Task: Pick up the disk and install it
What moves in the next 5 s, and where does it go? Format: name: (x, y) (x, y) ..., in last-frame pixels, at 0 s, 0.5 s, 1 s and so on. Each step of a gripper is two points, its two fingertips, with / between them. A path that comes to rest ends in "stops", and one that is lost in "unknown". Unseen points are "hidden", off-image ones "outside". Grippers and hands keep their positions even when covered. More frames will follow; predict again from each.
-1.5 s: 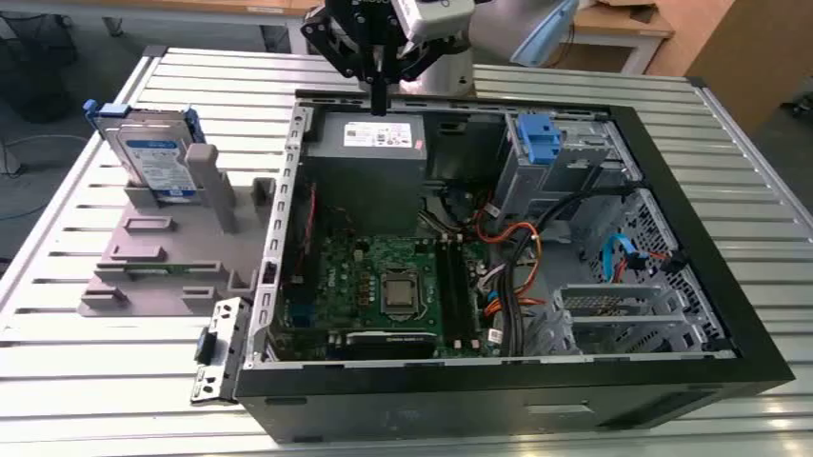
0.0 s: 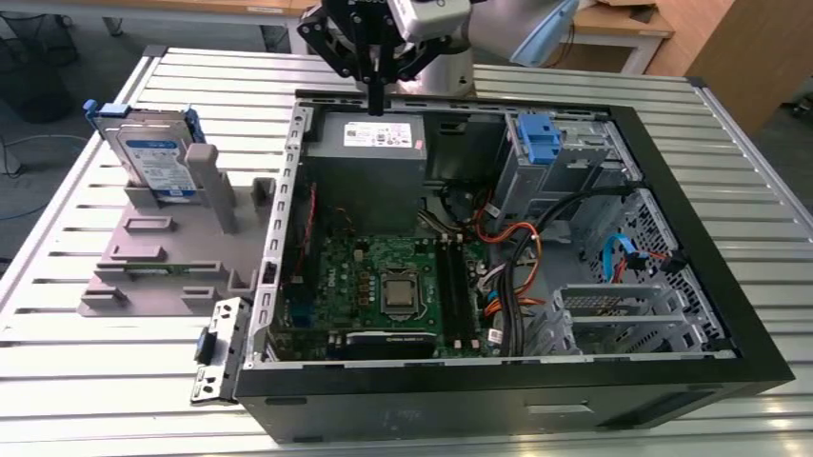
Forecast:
black robot gripper: (372, 113)/(380, 113) (369, 113)/(377, 113) (366, 113)/(373, 113) (362, 113)/(370, 113) (359, 113)/(367, 113) (358, 113)/(366, 113) (358, 113)/(365, 113) (354, 113)/(362, 113) (349, 113)/(356, 113) (340, 113)/(348, 113) (330, 113)/(338, 113)

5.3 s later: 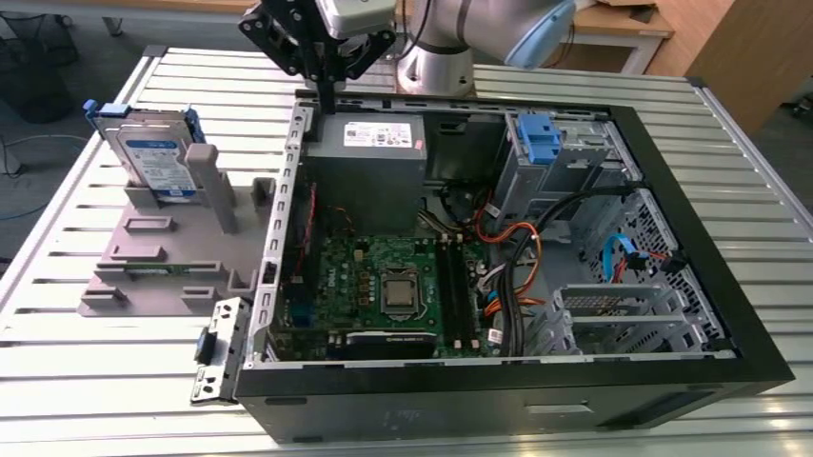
black robot gripper: (324, 113)/(332, 113) (313, 112)/(321, 112) (302, 112)/(310, 112) (297, 112)/(305, 112) (295, 112)/(302, 112) (294, 112)/(301, 112) (293, 112)/(301, 112) (292, 112)/(300, 112) (279, 112)/(287, 112) (267, 112)/(274, 112) (254, 112)/(262, 112)

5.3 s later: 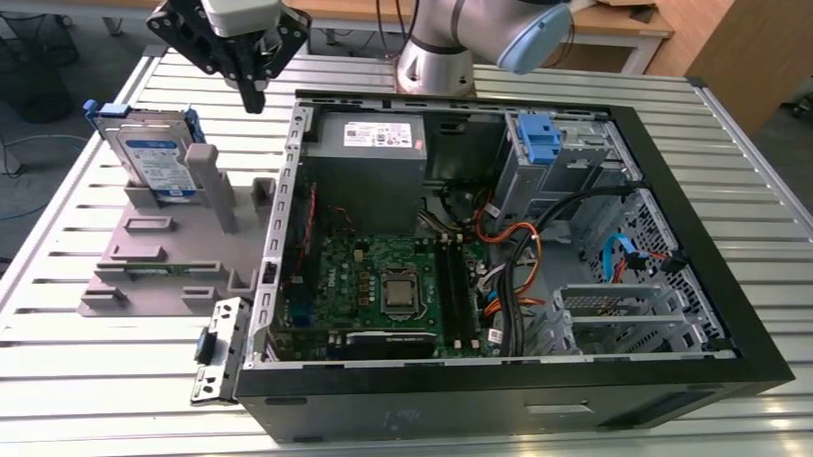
black robot gripper: (250, 112)/(258, 112) (249, 112)/(257, 112) (249, 112)/(256, 112) (248, 112)/(255, 112) (237, 112)/(244, 112) (225, 112)/(233, 112) (214, 113)/(222, 113) (206, 113)/(213, 113) (199, 113)/(207, 113) (192, 113)/(200, 113) (183, 114)/(191, 114)

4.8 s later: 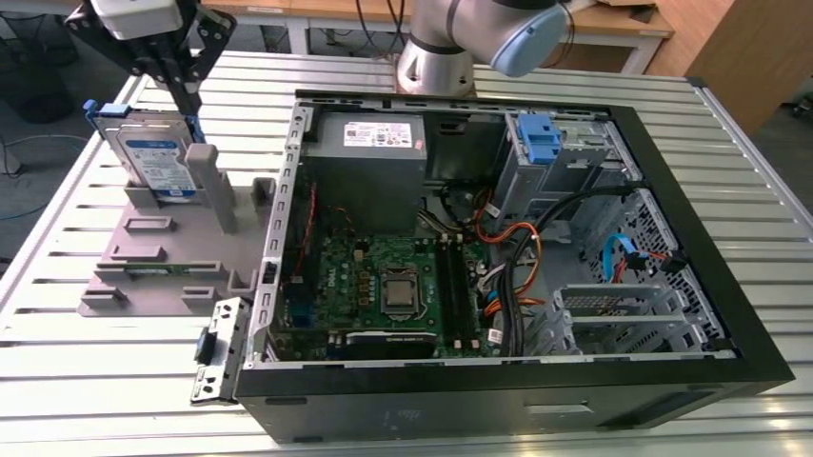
black robot gripper: (187, 114)/(194, 114) (178, 115)/(185, 115) (169, 117)/(177, 116) (155, 120)/(163, 118) (150, 122)/(157, 120) (145, 121)/(152, 120) (140, 120)/(148, 119) (140, 115)/(148, 114) (140, 110)/(147, 109) (137, 105)/(144, 104) (135, 105)/(143, 103)

